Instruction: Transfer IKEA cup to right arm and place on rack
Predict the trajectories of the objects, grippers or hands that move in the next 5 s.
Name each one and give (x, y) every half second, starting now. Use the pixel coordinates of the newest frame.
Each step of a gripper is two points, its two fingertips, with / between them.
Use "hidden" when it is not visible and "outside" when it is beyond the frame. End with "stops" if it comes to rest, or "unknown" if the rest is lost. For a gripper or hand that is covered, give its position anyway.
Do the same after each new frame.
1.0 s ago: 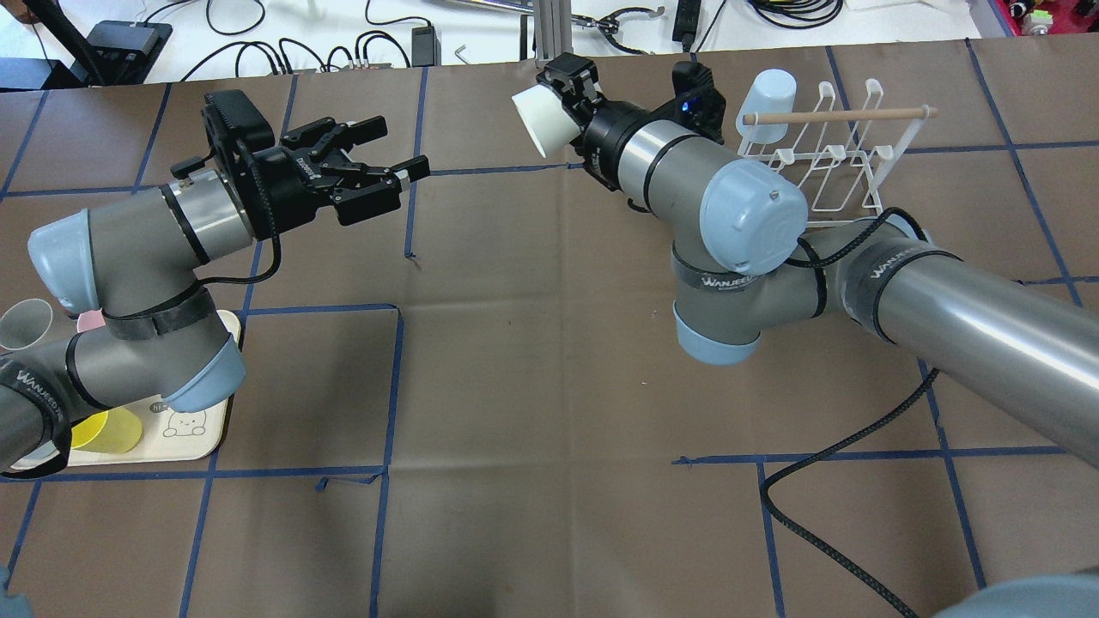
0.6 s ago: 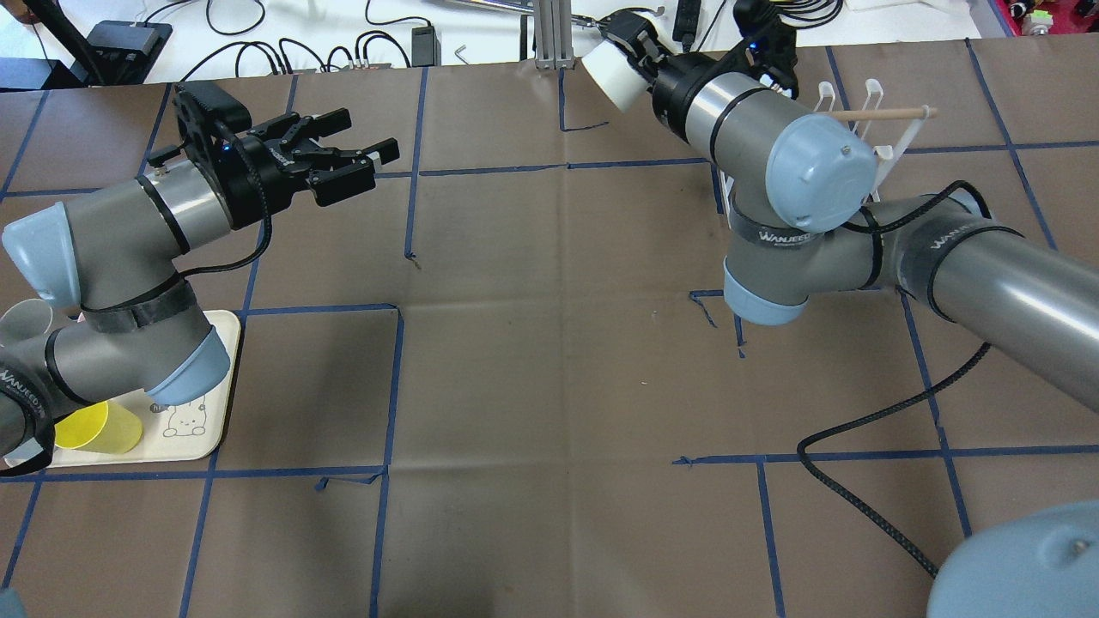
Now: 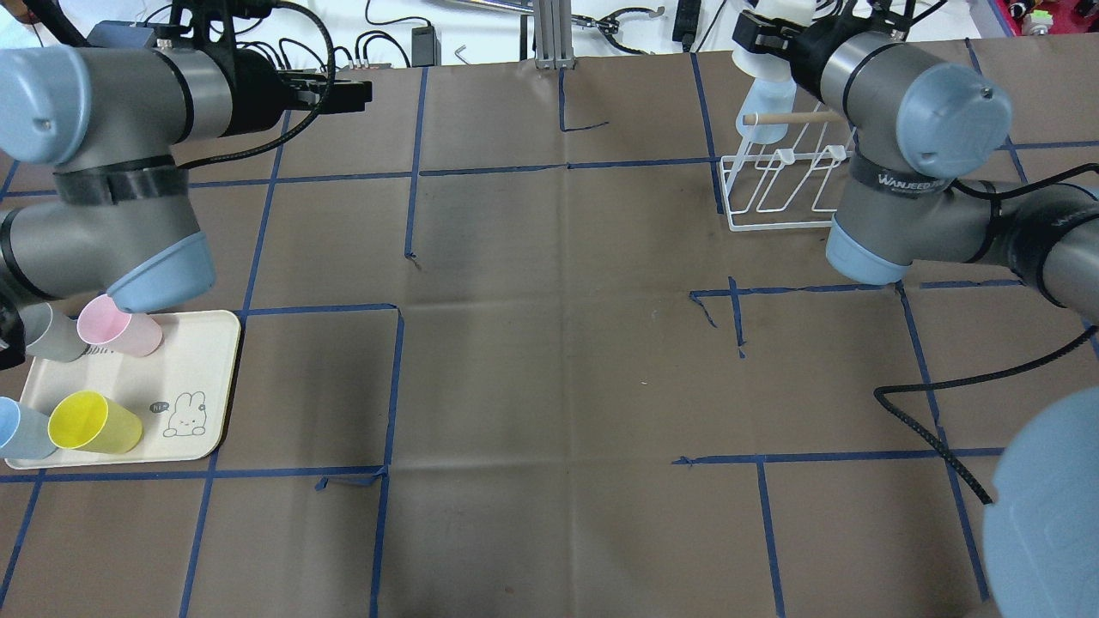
white cup: (762, 51) (817, 47) (872, 43) (888, 54) (880, 71) (872, 87) (864, 103) stops
robot's left gripper: (306, 79)/(368, 90) (273, 115)/(346, 119) (244, 204)/(325, 199) (231, 231)/(315, 226) (231, 223)/(315, 217) (235, 211)/(319, 204) (245, 208)/(330, 202) (248, 210)/(332, 204) (248, 210)/(332, 204) (249, 215)/(333, 208) (250, 219)/(334, 211)
robot's right gripper: (741, 18)/(788, 29) (833, 16)/(886, 15) (876, 10)/(928, 9) (873, 26)/(924, 25) (864, 42)/(913, 42) (855, 59)/(903, 60) (848, 65)/(906, 66) (852, 48)/(917, 50) (845, 21)/(915, 19) (794, 27)/(865, 23) (759, 77)/(833, 71)

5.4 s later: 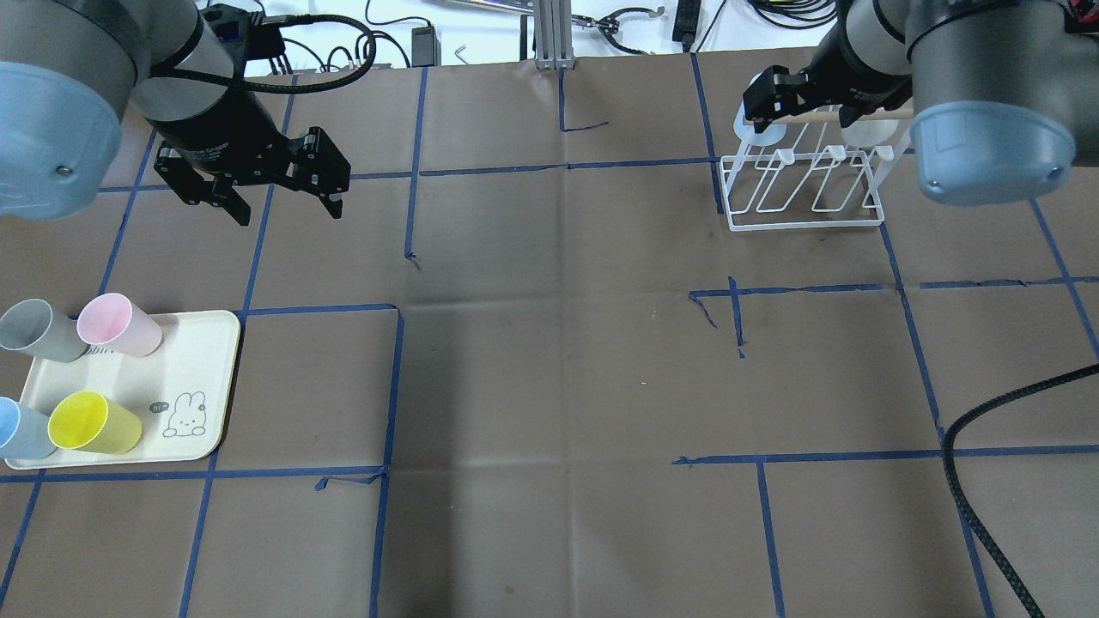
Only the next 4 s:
robot's right gripper: (759, 128)/(837, 124) (762, 193)/(844, 191) (771, 211)/(860, 209) (769, 195)/(864, 194) (738, 219)/(832, 215) (738, 222)/(832, 217) (740, 219)/(834, 216) stops

